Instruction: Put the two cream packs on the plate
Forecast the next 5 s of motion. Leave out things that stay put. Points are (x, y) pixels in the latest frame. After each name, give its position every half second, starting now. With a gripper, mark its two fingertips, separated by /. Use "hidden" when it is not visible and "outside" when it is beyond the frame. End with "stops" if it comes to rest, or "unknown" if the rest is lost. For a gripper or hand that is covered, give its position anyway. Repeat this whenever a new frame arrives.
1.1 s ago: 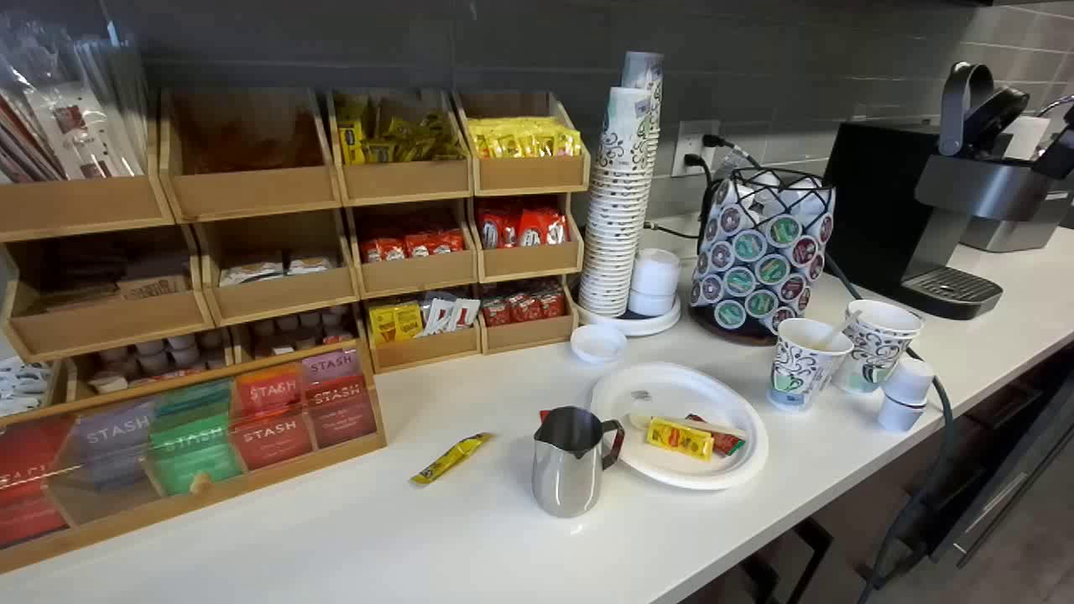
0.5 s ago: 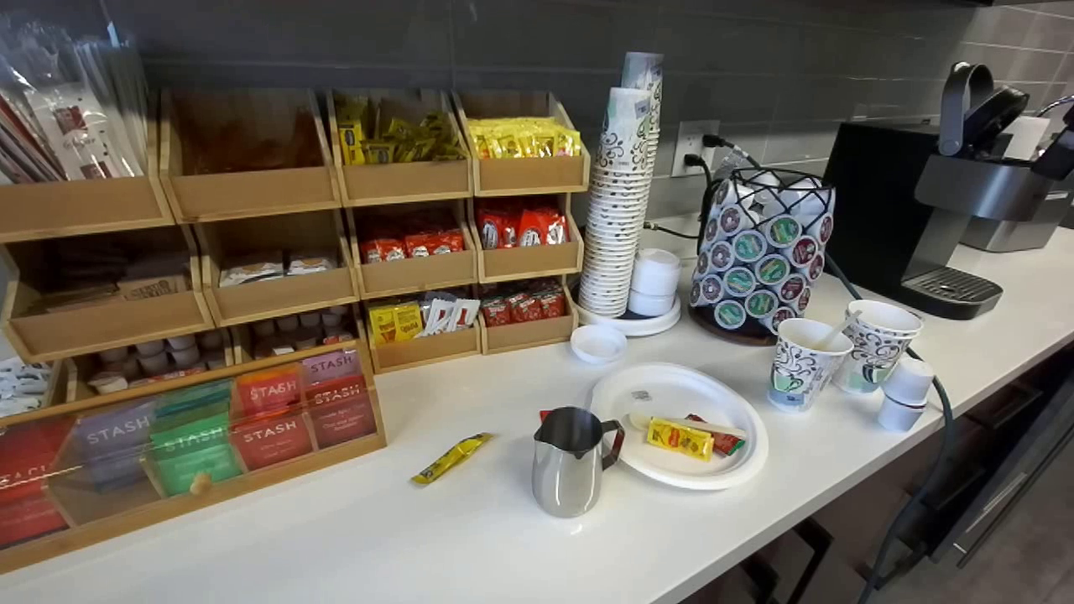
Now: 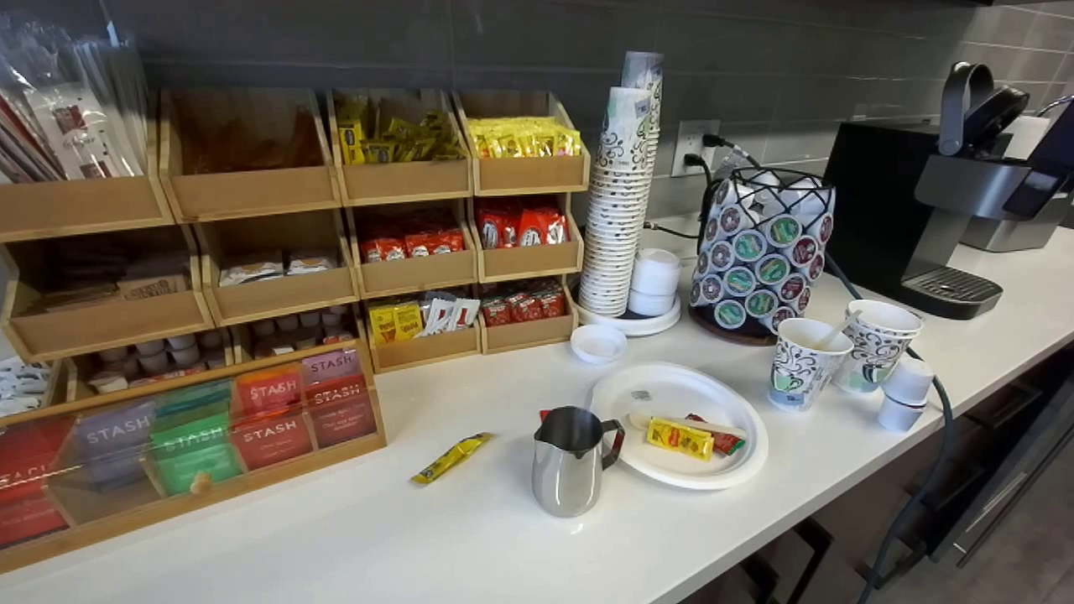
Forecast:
small white cream pack: (908, 379) (908, 379) (908, 379) (908, 379) (908, 379) (908, 379) (908, 379) (906, 379) (905, 379) (883, 368) (847, 348)
small white cream pack: (899, 411) (899, 411) (899, 411) (899, 411) (899, 411) (899, 411) (899, 411) (896, 410) (894, 410) (873, 401) (840, 388)
gripper: (1054, 189)/(1020, 213) (1056, 294)/(1019, 317) (1063, 332)/(1022, 353) (1026, 367)/(974, 376) (994, 376)/(941, 381) (961, 372)/(911, 379) (946, 394)/(892, 402) (928, 405)/(892, 409) (922, 401)/(888, 404) (913, 391)/(890, 403) (871, 368)/(864, 390)

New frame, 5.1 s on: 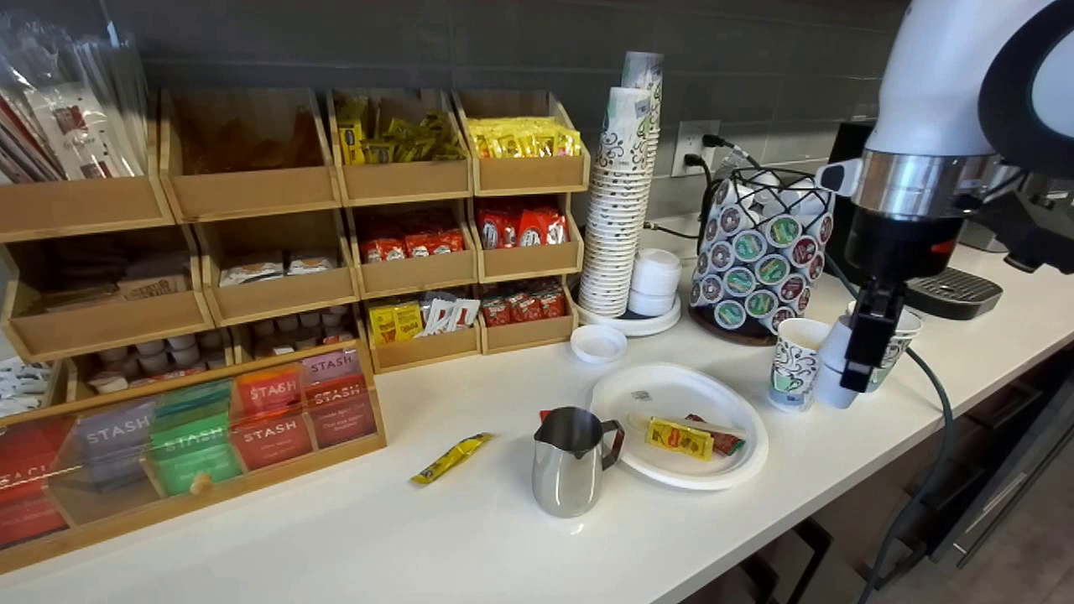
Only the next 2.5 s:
small white cream pack: (842, 346) (745, 320) (701, 343) (683, 357) stops
small white cream pack: (836, 386) (741, 358) (700, 376) (681, 388) stops
gripper: (856, 362)/(851, 385) (755, 329)/(753, 352) (712, 353)/(711, 374) (693, 363)/(690, 382) (701, 358)/(696, 387) (752, 345)/(758, 375)

